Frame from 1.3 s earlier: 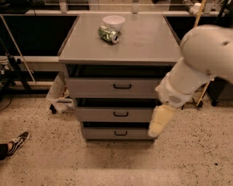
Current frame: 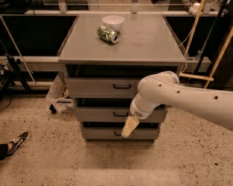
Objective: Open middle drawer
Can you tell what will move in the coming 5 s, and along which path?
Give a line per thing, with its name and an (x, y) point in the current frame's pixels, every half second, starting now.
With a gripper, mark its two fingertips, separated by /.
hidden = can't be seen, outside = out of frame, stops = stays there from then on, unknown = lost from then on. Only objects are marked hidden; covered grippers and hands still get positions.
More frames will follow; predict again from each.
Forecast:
robot gripper: (125, 136)/(136, 100) (131, 132)/(143, 98) (132, 130)/(144, 98) (132, 130)/(143, 97) (131, 129)/(141, 97) (134, 126)/(144, 98) (137, 128)/(146, 99) (143, 132)/(151, 102) (151, 132)/(157, 102) (152, 129)/(156, 100) (150, 128)/(153, 100)

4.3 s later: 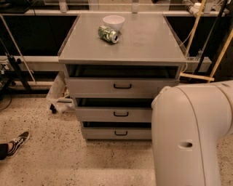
robot gripper: (154, 130)/(158, 100) (150, 128)/(153, 99) (150, 128)/(153, 100) (142, 126)/(146, 101) (140, 127)/(145, 103) (141, 128)/(145, 105) (141, 125)/(145, 106) (142, 123)/(145, 106) (143, 120)/(145, 107) (144, 119)/(145, 108) (145, 120)/(146, 109)

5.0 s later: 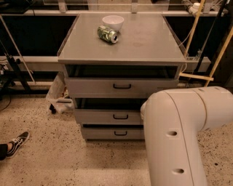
gray drawer with black handle: (121, 110) (121, 111) (121, 112) (121, 112) (121, 112) (121, 113) stops
robot gripper: (145, 120)/(146, 109) (145, 121)/(146, 110) (146, 122)/(147, 111) (146, 123)/(147, 111) (146, 123)/(147, 112) (147, 124)/(148, 113) (147, 125)/(148, 114) (147, 125)/(148, 114) stops

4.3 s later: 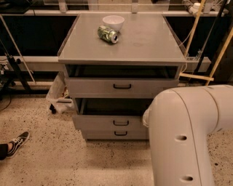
robot gripper: (147, 126)/(148, 115) (147, 127)/(148, 116) (147, 127)/(149, 116) (147, 128)/(149, 117) (148, 129)/(149, 118) (148, 129)/(149, 119) (148, 130)/(149, 119) (148, 130)/(150, 120) (148, 131)/(150, 121) stops

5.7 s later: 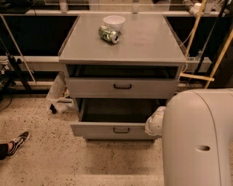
robot gripper: (149, 133)/(151, 122) (149, 133)/(151, 123) (149, 134)/(151, 123) (149, 134)/(151, 124) (149, 134)/(151, 124) (148, 135)/(151, 123) (146, 139)/(151, 122) (144, 146)/(151, 118) (142, 147)/(149, 116) (139, 147)/(145, 117) (138, 144)/(145, 118)

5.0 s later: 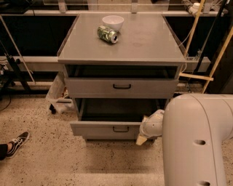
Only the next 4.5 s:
gray drawer with black handle: (121, 118) (121, 118) (121, 119) (121, 119) (121, 120) (121, 120) (121, 120) (121, 121) stops
robot gripper: (138, 144)/(145, 118) (140, 136)/(144, 121) (141, 135)/(144, 122) (141, 135)/(145, 123) (142, 136)/(145, 124) (142, 136)/(145, 124) (141, 137)/(145, 125) (141, 138)/(146, 127) (142, 139)/(146, 128) (142, 140)/(147, 129)

